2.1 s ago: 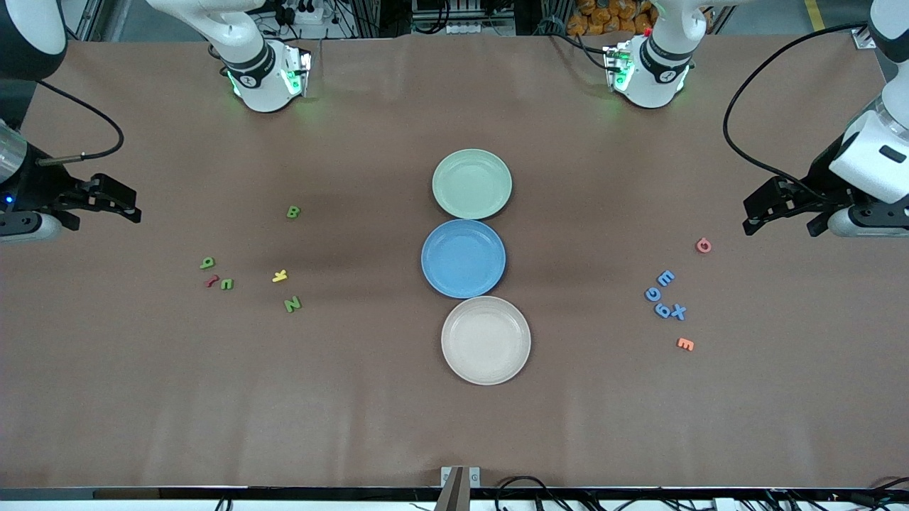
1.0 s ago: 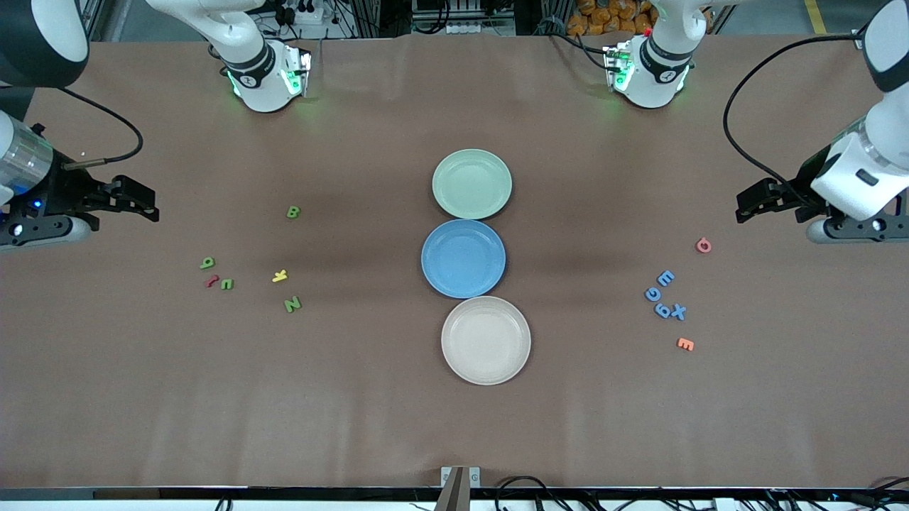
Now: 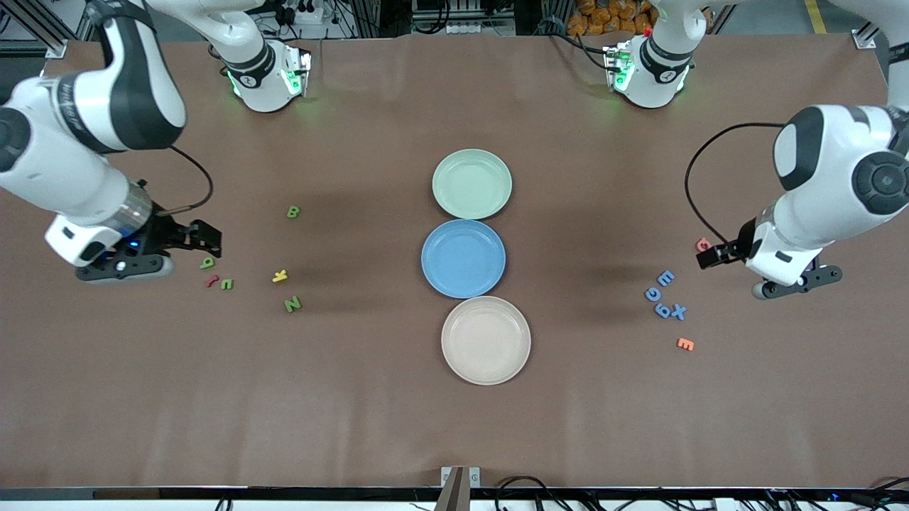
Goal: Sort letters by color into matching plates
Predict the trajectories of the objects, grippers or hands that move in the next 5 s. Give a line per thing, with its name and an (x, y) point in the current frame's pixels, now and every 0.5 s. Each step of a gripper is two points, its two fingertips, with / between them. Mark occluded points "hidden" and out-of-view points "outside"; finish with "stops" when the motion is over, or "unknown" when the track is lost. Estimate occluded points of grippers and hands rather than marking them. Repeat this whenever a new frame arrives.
robot's left gripper: (703, 267)/(745, 254) (677, 303)/(708, 280) (662, 320)/(684, 290) (652, 323)/(671, 294) (651, 324)/(670, 295) (652, 326)/(670, 299) (658, 321)/(664, 310) (658, 332)/(663, 323) (623, 338)/(630, 330) (569, 327)/(577, 320) (517, 308)/(526, 301)
robot's right gripper: (173, 260)/(219, 254) (219, 272)/(262, 264) (241, 285)/(281, 272) (255, 297)/(291, 281) (275, 304)/(307, 288) (274, 304)/(305, 289) (274, 305)/(302, 292) (276, 306)/(302, 295) (278, 305)/(299, 297) stops

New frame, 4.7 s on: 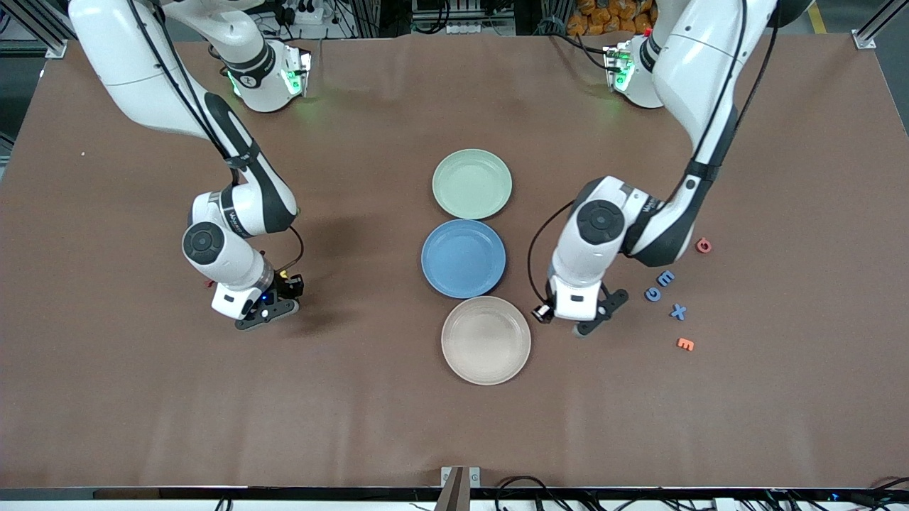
robot's left gripper: (548, 320)/(556, 313) (495, 295)/(504, 289) (468, 276)/(480, 270) (464, 283)/(497, 267) (528, 313)/(564, 298) (572, 314)/(609, 301) (605, 302)/(643, 295) (630, 298)/(667, 293) (625, 305)/(660, 300) (625, 304)/(660, 299) (629, 299)/(664, 294)
robot's right gripper: (283, 305)/(295, 301) (288, 306)/(300, 301) (322, 290)/(335, 286) (369, 267)/(381, 263) (416, 232)/(428, 230) (455, 189)/(467, 187) (459, 179)/(472, 178) (441, 178)/(474, 175) (409, 185)/(448, 187) (354, 193)/(394, 202) (296, 192)/(335, 204)

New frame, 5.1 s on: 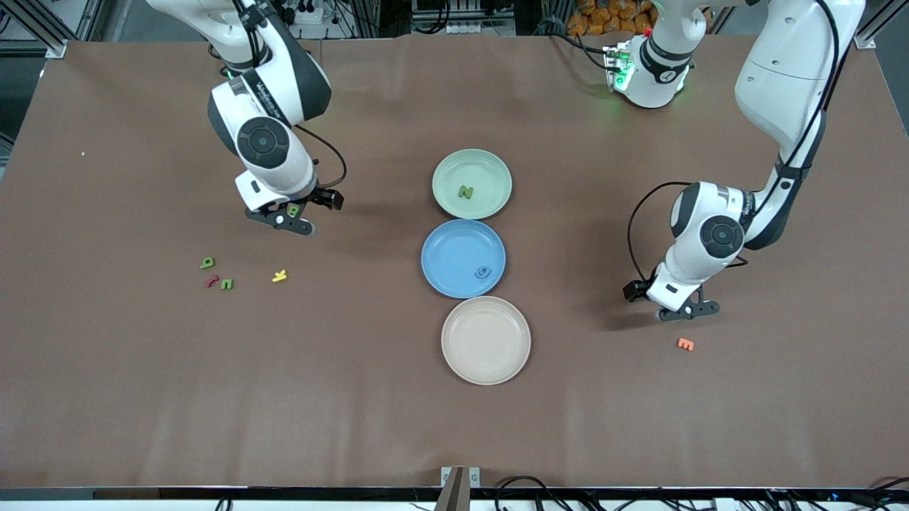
robot's left gripper: (632, 299)/(667, 293) (638, 300)/(673, 294) (639, 300)/(667, 295) (647, 299)/(661, 295) (640, 301)/(654, 297) (619, 303)/(633, 299) (563, 296)/(577, 291) (513, 282)/(526, 278) (470, 266)/(483, 262) (459, 255)/(472, 252) (452, 235)/(472, 229)
robot's right gripper: (291, 192)/(330, 204) (284, 195)/(319, 206) (273, 204)/(306, 212) (269, 209)/(297, 214) (275, 210)/(299, 214) (278, 209)/(301, 213) (282, 210)/(303, 213) (284, 211)/(301, 214) (288, 212)/(298, 214) (289, 214)/(298, 215) (290, 221)/(300, 222)

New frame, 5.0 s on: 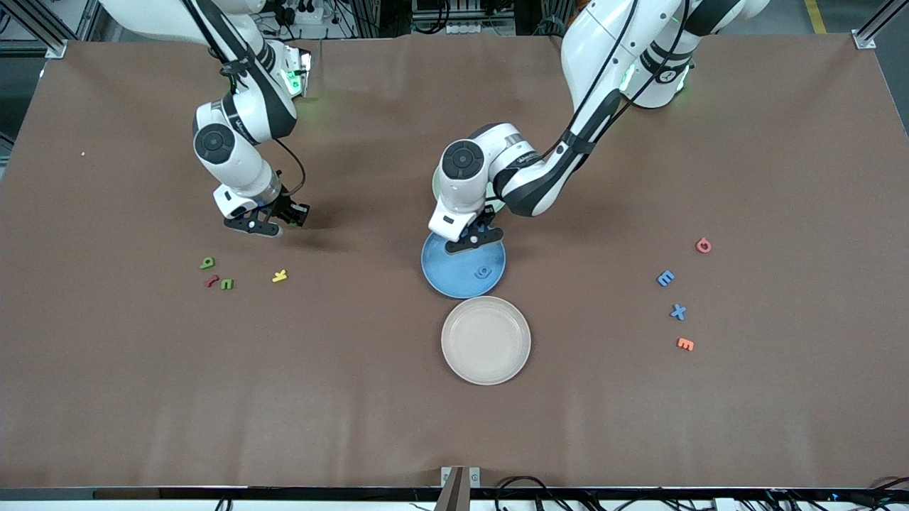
green letter B: hidden hidden (366, 202) (417, 177) hidden hidden hidden hidden hidden (463, 190) (463, 190)
robot's left gripper: (452, 235)/(473, 229) (467, 258)/(501, 245) (532, 303)/(566, 286) (573, 312)/(608, 295) (629, 327)/(658, 302) (650, 334)/(670, 304) (664, 327)/(682, 297) (672, 335)/(686, 304) stops
robot's right gripper: (290, 221)/(300, 223) (301, 220)/(311, 223) (348, 210)/(357, 213) (411, 178)/(421, 182) (448, 178)/(458, 182) (463, 180)/(473, 184) (454, 177)/(486, 189) (447, 189)/(480, 204) (399, 204)/(436, 218) (341, 214)/(382, 220) (274, 229)/(316, 229)

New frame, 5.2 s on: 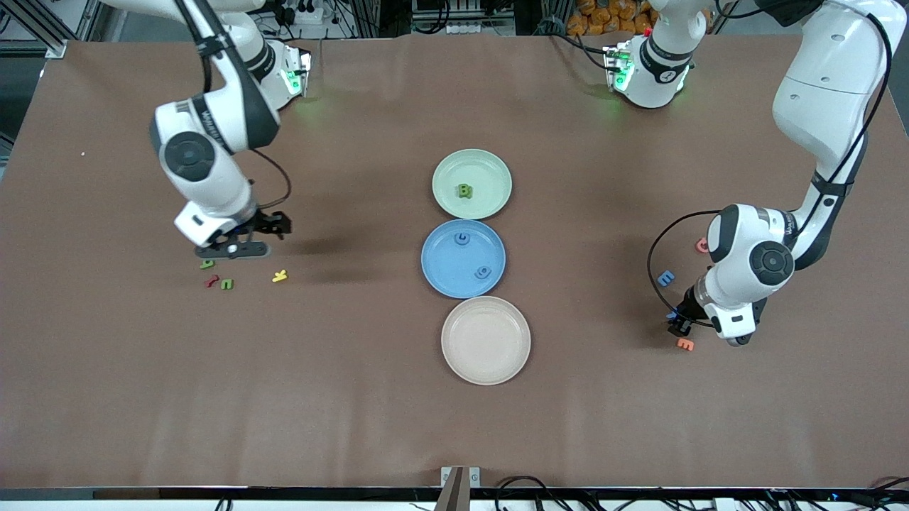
blue letter X: (675, 315) (673, 315) (658, 316) (607, 307) hidden hidden hidden (472, 265) stops
robot's left gripper: (672, 326)/(680, 311) (673, 324)/(679, 312) (657, 328)/(663, 317) (608, 319)/(616, 309) (522, 288)/(532, 279) (472, 260)/(482, 252) (470, 264)/(485, 253) (477, 272)/(505, 250) (523, 286)/(557, 268) (580, 299)/(617, 284) (641, 290)/(684, 289)
robot's right gripper: (238, 237)/(281, 236) (185, 253)/(225, 251) (187, 272)/(222, 271) (196, 285)/(226, 285) (204, 292)/(230, 292) (212, 286)/(237, 286) (216, 284)/(239, 284) (217, 284)/(238, 284) (219, 284)/(237, 284) (224, 285)/(234, 286) (236, 289)/(246, 289)

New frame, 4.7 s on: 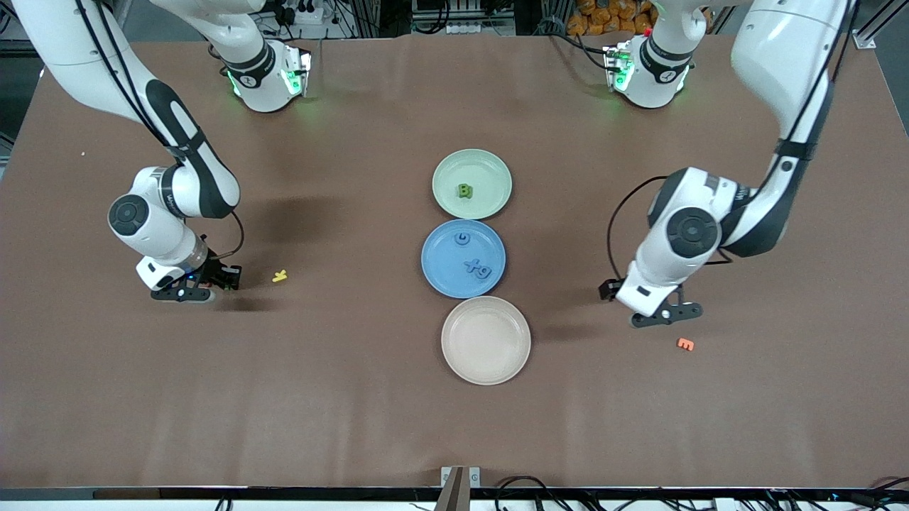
green letter U: (227, 285) hidden hidden hidden hidden hidden hidden hidden (477, 193) hidden (477, 193)
robot's left gripper: (612, 297)/(653, 290) (656, 284)/(699, 286) (651, 267)/(692, 276) (665, 264)/(705, 280) (659, 263)/(697, 285) (660, 260)/(698, 282) (658, 248)/(691, 271) (659, 257)/(690, 279) (652, 265)/(683, 287) (651, 267)/(682, 289) (656, 276)/(673, 286)
robot's right gripper: (225, 286)/(235, 286) (256, 292)/(266, 293) (329, 282)/(338, 285) (396, 255)/(405, 258) (439, 222)/(449, 225) (462, 195)/(471, 198) (459, 191)/(469, 193) (461, 187)/(471, 189) (451, 183)/(482, 190) (437, 196)/(471, 206) (409, 207)/(445, 216)

